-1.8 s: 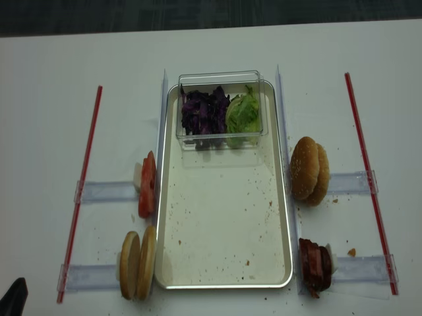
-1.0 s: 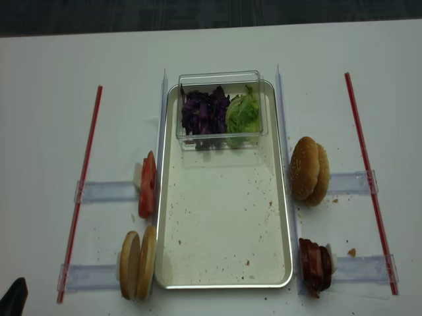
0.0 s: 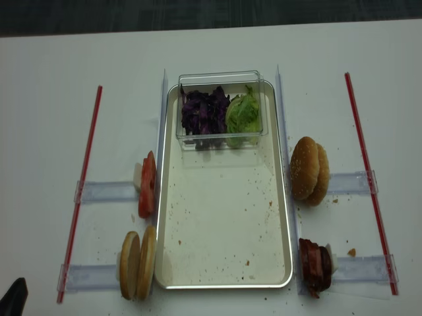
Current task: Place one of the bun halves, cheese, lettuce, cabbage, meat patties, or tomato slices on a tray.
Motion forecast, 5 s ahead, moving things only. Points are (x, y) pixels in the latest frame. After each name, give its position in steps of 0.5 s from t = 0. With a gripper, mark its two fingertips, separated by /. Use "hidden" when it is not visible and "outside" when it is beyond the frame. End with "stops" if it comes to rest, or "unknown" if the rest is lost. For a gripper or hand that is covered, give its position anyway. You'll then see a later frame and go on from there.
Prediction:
black robot gripper: (24, 279)/(20, 278) (32, 278)/(18, 278) (39, 279)/(17, 279) (50, 286)/(22, 286) (61, 263)/(29, 264) (92, 248)/(61, 250) (135, 255)/(106, 257) (152, 261)/(125, 262) (156, 263)/(129, 263) (160, 264)/(134, 263) (157, 262)/(135, 260)

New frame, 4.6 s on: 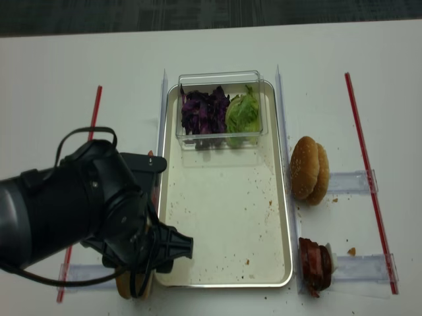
plain bottom bun half: (146, 263) (146, 262) (145, 261) (144, 259) (152, 226) (161, 191) (184, 182) (213, 182) (226, 193) (223, 206) (225, 210)
black robot gripper: (160, 265)/(134, 263) (157, 261)/(136, 260) (153, 258)/(137, 256) (149, 254)/(138, 253) (156, 221)/(144, 220) (163, 187)/(151, 186) (185, 178)/(172, 177) (212, 179)/(200, 178) (224, 191)/(212, 189) (222, 204)/(210, 202) (226, 208)/(203, 209)

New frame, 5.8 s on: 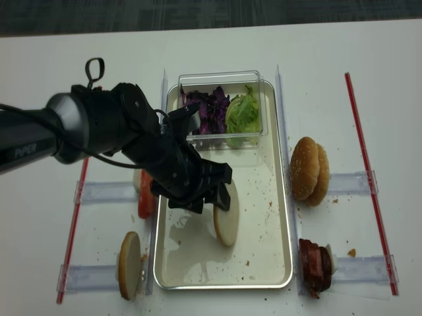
plain bottom bun half: (226, 212) (224, 214) (222, 217) stops
black robot gripper: (228, 210)/(200, 213) (226, 210)/(198, 213) (224, 210)/(196, 213) (222, 211)/(194, 213) (225, 195)/(197, 197) (230, 162)/(197, 164) (184, 175)/(152, 176) (135, 170)/(101, 172) (86, 163)/(50, 166) (57, 186)/(23, 188) (48, 238)/(20, 235)

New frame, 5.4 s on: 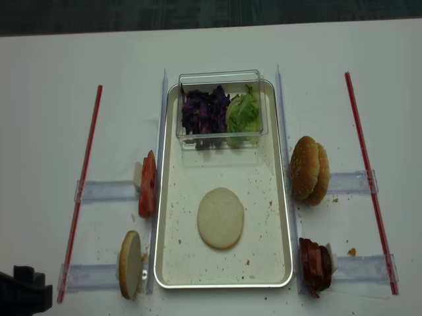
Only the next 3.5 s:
black robot gripper: (41, 275)/(17, 269) (26, 273)/(10, 282) (16, 280)/(12, 280) (17, 278)/(13, 278) (25, 278)/(21, 278) stops

